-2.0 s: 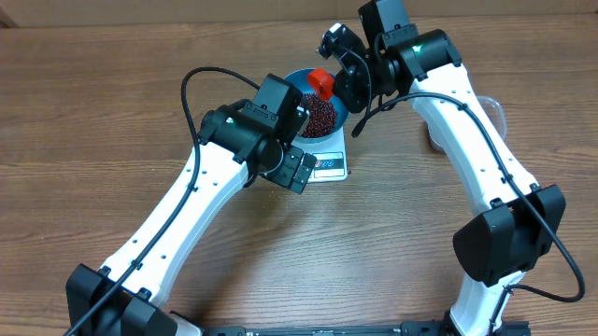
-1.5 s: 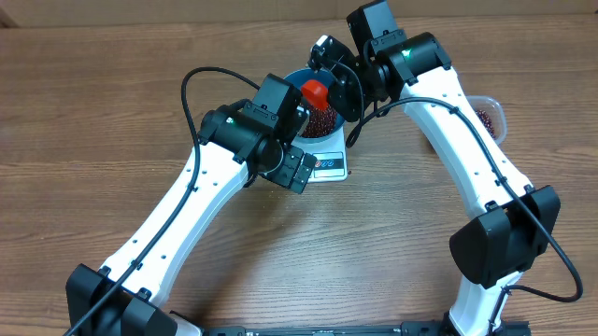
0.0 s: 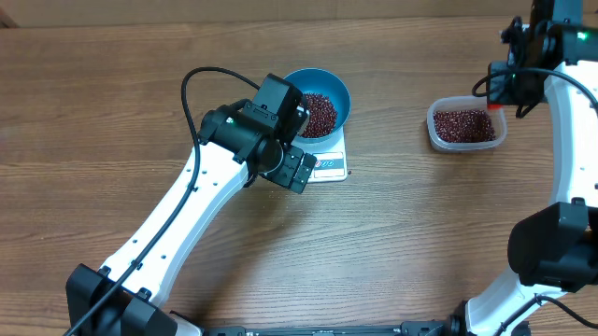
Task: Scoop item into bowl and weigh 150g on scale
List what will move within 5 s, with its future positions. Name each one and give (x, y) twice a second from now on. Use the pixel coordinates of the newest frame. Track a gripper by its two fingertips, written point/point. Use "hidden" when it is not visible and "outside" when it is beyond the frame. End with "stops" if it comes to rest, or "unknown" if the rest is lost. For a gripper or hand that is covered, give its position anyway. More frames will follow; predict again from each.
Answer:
red measuring scoop: (494, 101) (483, 120) (470, 131) (459, 131) (456, 131) (453, 125) (452, 121) (456, 122) (457, 122) (469, 118) (479, 112)
robot's right gripper: (498, 99)/(498, 99) (486, 119)/(486, 119) (468, 125)/(468, 125) (460, 124)/(460, 124) (446, 130)/(446, 130) (448, 127)/(448, 127) (458, 124)/(458, 124) (466, 124)/(466, 124) (470, 126)/(470, 126) (490, 125)/(490, 125) (499, 121)/(499, 121)

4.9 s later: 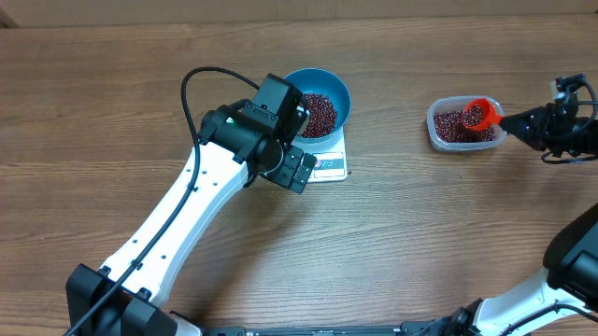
red measuring scoop: (482, 115) (442, 98) (370, 87) (332, 88) (327, 93) (326, 94) (322, 96) stops
robot's right gripper: (501, 123)/(501, 123) (479, 107)/(479, 107) (385, 87)/(385, 87) (347, 101)/(347, 101) (345, 99)/(345, 99) (344, 104)/(344, 104) (340, 99)/(340, 99) stops

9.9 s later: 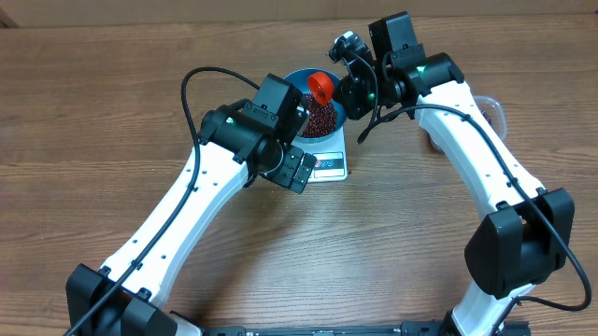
red measuring scoop: (323, 88) (321, 91) (319, 94) (317, 97) (320, 93) (386, 74) (435, 76) (445, 98) (455, 119) (454, 124) (450, 124)
robot's right gripper: (337, 96)/(337, 96) (335, 100)/(335, 100) (329, 102)/(329, 102) (330, 105)/(330, 105) (332, 103)/(332, 103) (398, 73)/(398, 73) (483, 98)/(483, 98) (476, 121)/(476, 121) (464, 129)/(464, 129) (450, 131)/(450, 131) (449, 131)/(449, 131)

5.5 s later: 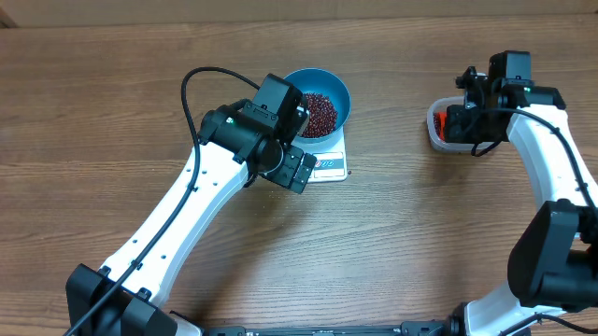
red measuring scoop: (446, 125) (449, 125) (453, 123) (459, 120) (465, 117) (469, 113) (427, 97) (364, 78) (337, 85) stops
robot's right gripper: (447, 131)/(447, 131) (456, 132)/(456, 132) (460, 130)/(460, 130) (464, 127)/(464, 127) (474, 125)/(474, 125) (484, 122)/(484, 122) (466, 103)/(466, 103) (383, 91)/(383, 91) (358, 97)/(358, 97) (353, 96)/(353, 96) (353, 100)/(353, 100)

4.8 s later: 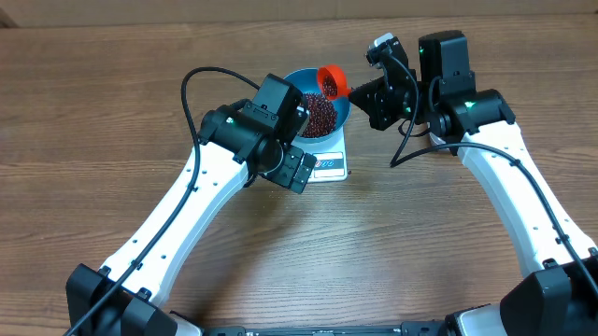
red measuring scoop: (335, 83) (333, 88) (333, 87) (334, 87) (334, 89) (371, 73) (471, 78) (489, 107) hidden hidden hidden
robot's right gripper: (353, 97)/(353, 97) (353, 99)/(353, 99) (353, 99)/(353, 99) (353, 99)/(353, 99) (353, 101)/(353, 101) (387, 88)/(387, 88) (496, 91)/(496, 91) (507, 121)/(507, 121) (485, 128)/(485, 128) stops

